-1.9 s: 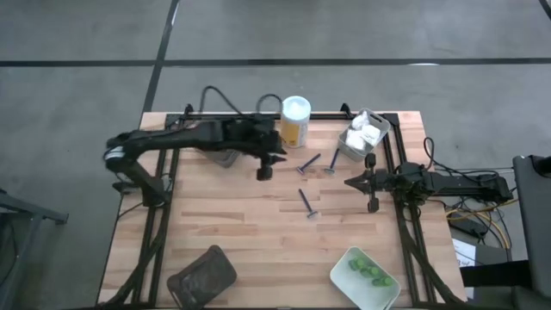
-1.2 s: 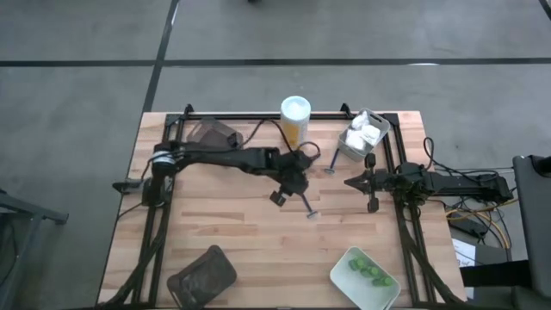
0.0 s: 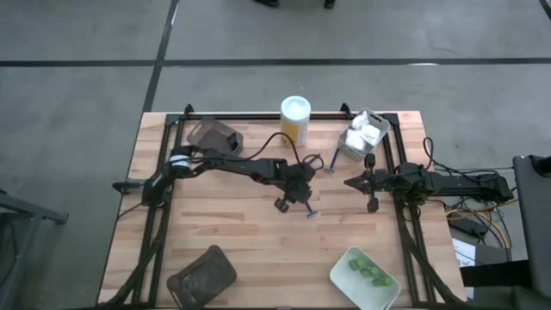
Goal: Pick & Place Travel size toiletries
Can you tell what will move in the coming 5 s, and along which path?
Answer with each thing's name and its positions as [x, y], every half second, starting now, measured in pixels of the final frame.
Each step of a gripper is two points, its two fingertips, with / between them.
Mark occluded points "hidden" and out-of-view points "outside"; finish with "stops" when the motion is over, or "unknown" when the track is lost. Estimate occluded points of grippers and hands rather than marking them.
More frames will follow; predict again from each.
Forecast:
blue disposable razor: [307, 204] [307, 204] [308, 203] [307, 203] [307, 200] [301, 195] [293, 188] [265, 200] [242, 226] [228, 244] [219, 258]
robot's left gripper: [307, 191]/[304, 196] [305, 193]/[302, 198] [300, 198]/[298, 203] [298, 201]/[298, 202] [298, 199]/[298, 201] [300, 192]/[300, 194] [291, 181]/[291, 183] [258, 195]/[257, 197] [230, 221]/[228, 223] [220, 238]/[219, 240] [216, 255]/[214, 257]

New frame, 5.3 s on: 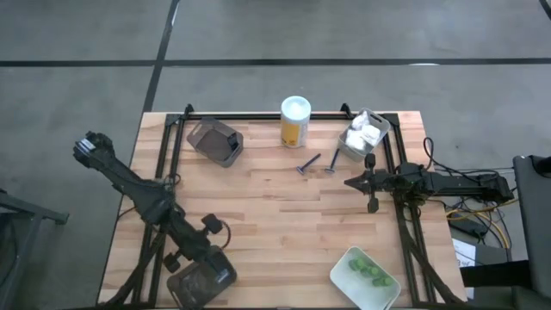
robot's left gripper: [208, 259]/[206, 260] [207, 249]/[206, 250] [211, 258]/[209, 260] [213, 260]/[211, 262] [212, 262]/[210, 264] [212, 262]/[209, 265] [211, 261]/[205, 266] [214, 248]/[209, 254] [241, 223]/[238, 231] [280, 183]/[280, 192] [306, 156]/[308, 163]

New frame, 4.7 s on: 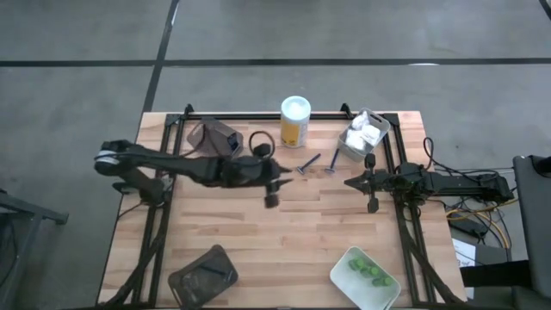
blue disposable razor: [308, 164] [308, 164] [308, 164] [308, 164] [308, 164] [308, 164] [308, 163] [308, 161] [309, 158] [311, 155] [313, 149]
robot's left gripper: [291, 170]/[292, 177] [318, 150]/[321, 157] [317, 139]/[320, 145] [307, 145]/[311, 150] [307, 146]/[313, 154] [305, 152]/[310, 160] [303, 156]/[308, 163] [300, 159]/[305, 165] [302, 163]/[304, 165] [305, 159]/[306, 161] [307, 150]/[308, 151]

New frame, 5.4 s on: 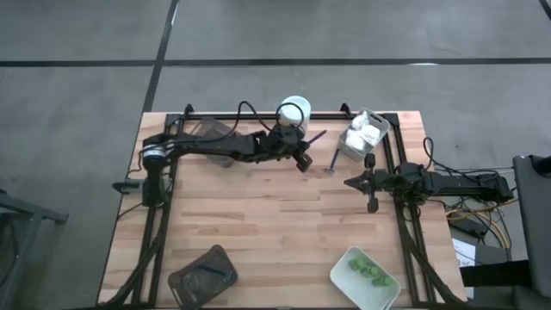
blue disposable razor: [314, 139] [305, 146] [290, 160] [266, 184] [246, 223] [233, 243] [227, 247] [215, 259] [216, 264] [216, 272] [216, 273]
robot's left gripper: [307, 142]/[308, 143] [299, 140]/[301, 142] [282, 162]/[283, 164] [257, 180]/[257, 183] [239, 218]/[238, 220] [226, 237]/[224, 240] [221, 240]/[219, 242] [207, 251]/[205, 253] [210, 255]/[209, 257] [206, 266]/[204, 268] [210, 270]/[209, 272]

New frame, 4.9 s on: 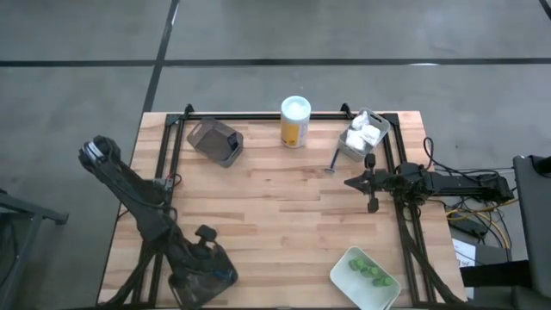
robot's left gripper: [210, 270]/[208, 272] [212, 269]/[210, 272] [212, 268]/[209, 273] [211, 265]/[206, 272] [210, 263]/[205, 270] [221, 246]/[217, 254] [245, 228]/[242, 236] [256, 193]/[256, 201] [250, 165]/[253, 172] [250, 159]/[254, 166] [250, 154]/[253, 161]
robot's right gripper: [344, 183]/[344, 183] [344, 183]/[344, 183] [344, 183]/[344, 183] [344, 183]/[344, 183] [344, 183]/[344, 183] [344, 183]/[344, 183] [344, 183]/[344, 183] [344, 183]/[344, 183] [344, 183]/[344, 183] [344, 179]/[344, 179] [335, 165]/[335, 165]

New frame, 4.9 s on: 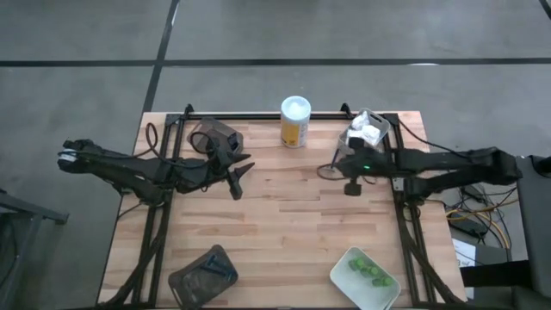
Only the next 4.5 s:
blue disposable razor: [332, 161] hidden hidden hidden hidden hidden hidden hidden [331, 174] [331, 174]
robot's right gripper: [335, 166]/[335, 166] [326, 170]/[326, 170] [328, 164]/[328, 164] [333, 169]/[333, 169] [331, 169]/[331, 169] [330, 175]/[330, 175] [319, 183]/[319, 183] [325, 175]/[325, 175] [334, 177]/[334, 176] [330, 174]/[330, 174]

